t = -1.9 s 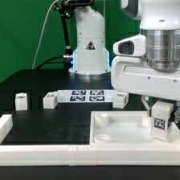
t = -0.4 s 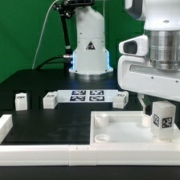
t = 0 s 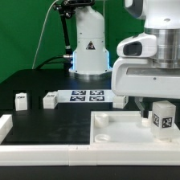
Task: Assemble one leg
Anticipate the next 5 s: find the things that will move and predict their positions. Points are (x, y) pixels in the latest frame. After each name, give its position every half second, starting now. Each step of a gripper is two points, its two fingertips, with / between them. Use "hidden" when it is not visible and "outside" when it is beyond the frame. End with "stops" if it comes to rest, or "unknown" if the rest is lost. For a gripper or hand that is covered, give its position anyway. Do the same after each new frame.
gripper: (149, 118)/outside (153, 121)/(178, 118) (158, 120)/(173, 119) (157, 119)/(173, 121) (157, 118)/(171, 123) (155, 117)/(174, 125) (149, 116)/outside (146, 119)/outside (145, 122)/outside (145, 124)/(174, 118) (153, 122)/(167, 121)

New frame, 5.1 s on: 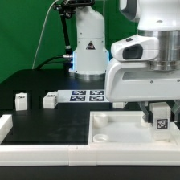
gripper: (152, 122)/(168, 121) (154, 120)/(170, 124) (156, 119)/(169, 125) (149, 118)/(178, 128) (147, 120)/outside (147, 122)/outside (147, 124)/(175, 119) (154, 123)/(168, 121) (154, 122)/(170, 123) (155, 120)/(169, 125) (155, 120)/(169, 125)

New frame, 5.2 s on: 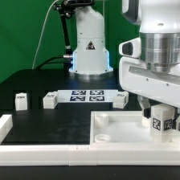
gripper: (150, 118)/(176, 128) (145, 120)/outside (145, 122)/(178, 120) (146, 125)/(174, 119) (153, 123)/(167, 121) (153, 122)/(169, 123) (156, 120)/(170, 124) (156, 119)/(171, 125) (148, 118)/outside (147, 120)/outside (147, 123)/outside

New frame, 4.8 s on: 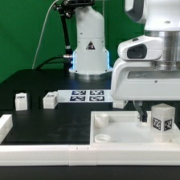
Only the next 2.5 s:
white table leg with tags: (163, 124) (162, 124) (161, 124) (157, 124) (151, 123) (148, 123)
white square tabletop: (132, 131) (132, 131) (131, 131) (128, 130) (123, 127) (120, 126)
gripper: (147, 122)/outside (147, 124)/(175, 119) (154, 123)/(168, 121) (154, 121)/(170, 123) (148, 119)/(163, 124) (139, 117)/(159, 125)

